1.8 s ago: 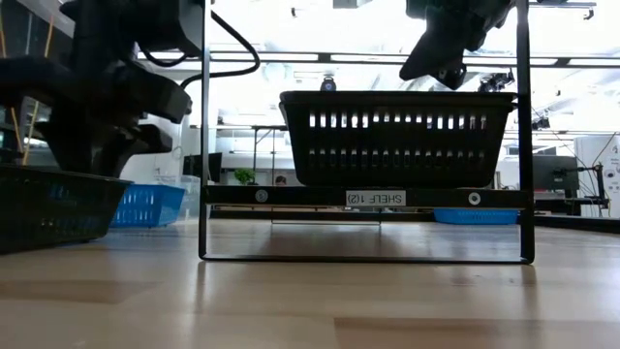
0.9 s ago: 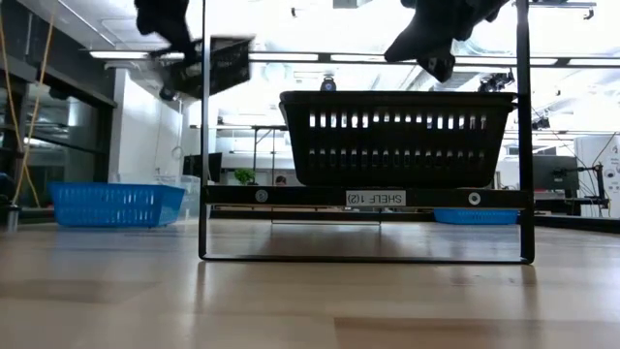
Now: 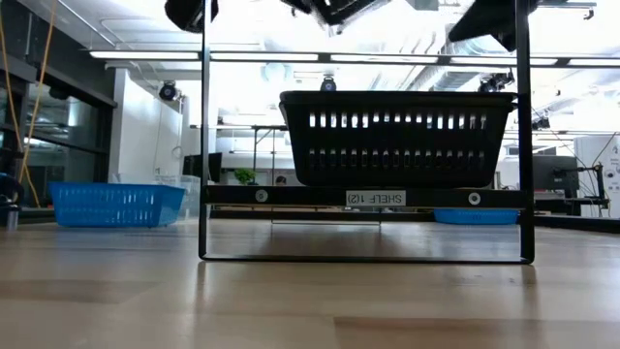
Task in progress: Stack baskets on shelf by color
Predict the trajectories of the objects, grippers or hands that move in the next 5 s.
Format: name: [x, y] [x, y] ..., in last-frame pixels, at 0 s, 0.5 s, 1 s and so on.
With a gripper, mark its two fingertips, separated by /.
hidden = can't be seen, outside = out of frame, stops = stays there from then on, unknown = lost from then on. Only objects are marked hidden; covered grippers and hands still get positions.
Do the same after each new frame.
black perforated basket: [341, 2] [373, 29] [375, 29] [391, 87] [391, 87] [391, 87] [391, 91] [391, 109] [391, 127] [373, 126] [357, 125]
black perforated basket: [397, 138] [397, 138] [397, 138] [391, 138] [391, 138] [391, 138] [391, 138] [391, 138] [391, 138] [372, 137] [356, 136]
robot's left gripper: [315, 12]/[315, 12] [297, 61]/[297, 61] [295, 64]/[299, 61] [286, 71]/[309, 53] [289, 21]/[301, 4] [323, 5]/[323, 5] [317, 50]/[317, 50] [313, 38]/[313, 38] outside outside outside
robot's right gripper: [449, 39]/[449, 39] [449, 46]/[449, 46] [448, 48]/[448, 48] [448, 48]/[448, 48] [448, 48]/[448, 48] [447, 44]/[447, 44] [438, 32]/[438, 32] [461, 48]/[461, 48] [499, 129]/[499, 129] [455, 139]/[455, 139] [453, 127]/[453, 127]

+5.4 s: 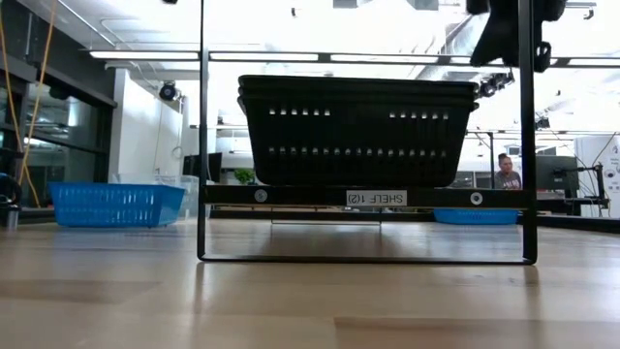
blue perforated basket: [117, 205] [117, 205] [117, 205] [117, 205] [134, 190] [218, 119] [286, 88] [330, 116] [341, 121] hidden hidden
robot's left gripper: outside [152, 114]/[150, 101] [144, 176]/[127, 175] [125, 201]/[111, 204] [116, 199]/[115, 199] [206, 83]/[206, 83] [316, 84]/[316, 84] [340, 113]/[340, 113] [349, 122]/[349, 121] [349, 123]/[352, 118] [332, 24]/[333, 21]
robot's right gripper: [471, 64]/[471, 64] [465, 68]/[465, 68] [463, 73]/[463, 73] [461, 73]/[461, 73] [461, 73]/[461, 73] [459, 71]/[459, 71] [456, 69]/[456, 69] [454, 68]/[454, 68] [453, 68]/[453, 68] [453, 67]/[453, 67] [439, 54]/[439, 54]

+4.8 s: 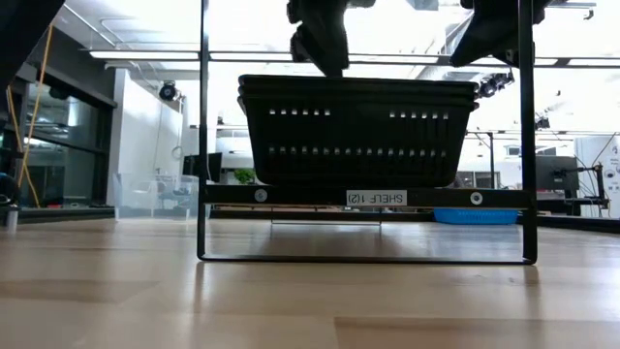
robot's left gripper: [338, 79]/[342, 68] outside [215, 142]/[215, 142] [255, 170]/[255, 170] [277, 158]/[277, 158] [266, 125]/[266, 125] [247, 7]/[247, 7] outside stops
robot's right gripper: [450, 64]/[450, 64] [409, 63]/[409, 63] [412, 71]/[412, 71] [439, 69]/[439, 69] [439, 70]/[439, 70] [434, 78]/[434, 78] [450, 118]/[452, 119] [456, 188]/[471, 187] [465, 201]/[476, 195] [454, 179]/[462, 176] [468, 204]/[473, 197]

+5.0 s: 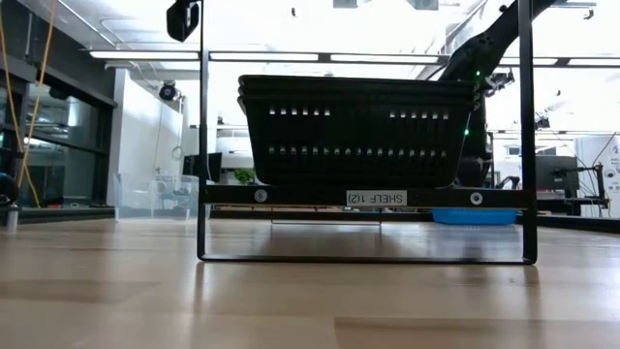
blue perforated basket: [474, 207] [477, 192] [455, 93] [420, 79] [383, 91] [347, 103] [346, 102] hidden hidden hidden hidden
robot's right gripper: [468, 204]/[473, 197] [477, 196]/[477, 195] [449, 62]/[449, 62] [348, 38]/[348, 38] [332, 85]/[332, 85] [341, 90]/[341, 90] [343, 90]/[343, 90] [344, 90]/[345, 91] [344, 88]/[345, 91] [340, 37]/[340, 39] [344, 36]/[344, 36]

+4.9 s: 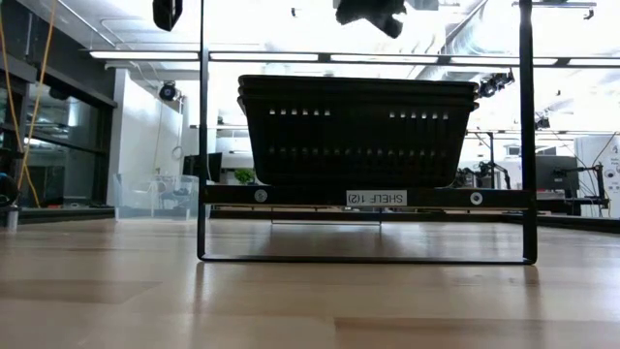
robot's right gripper: [337, 25]/[337, 25] [336, 67]/[336, 67] [343, 102]/[343, 102] [346, 76]/[346, 76] [339, 66]/[339, 66] [345, 81]/[345, 81] [339, 78]/[339, 78] [335, 82]/[335, 82] [333, 80]/[333, 80] [339, 91]/[339, 91] [328, 65]/[328, 65]

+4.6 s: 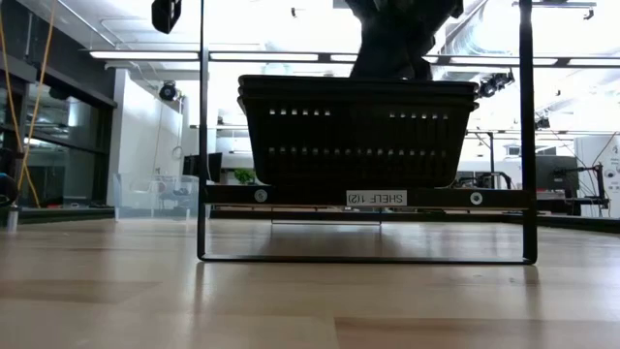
robot's left gripper: outside outside outside outside outside [239, 0]/[239, 0] stops
robot's right gripper: [343, 99]/[343, 99] [330, 60]/[330, 60] [352, 104]/[357, 107] [349, 149]/[351, 150] [338, 157]/[338, 157] [335, 150]/[335, 150] [327, 134]/[327, 134] [322, 121]/[322, 121] [295, 122]/[295, 122] [295, 144]/[295, 144] [290, 137]/[290, 137]

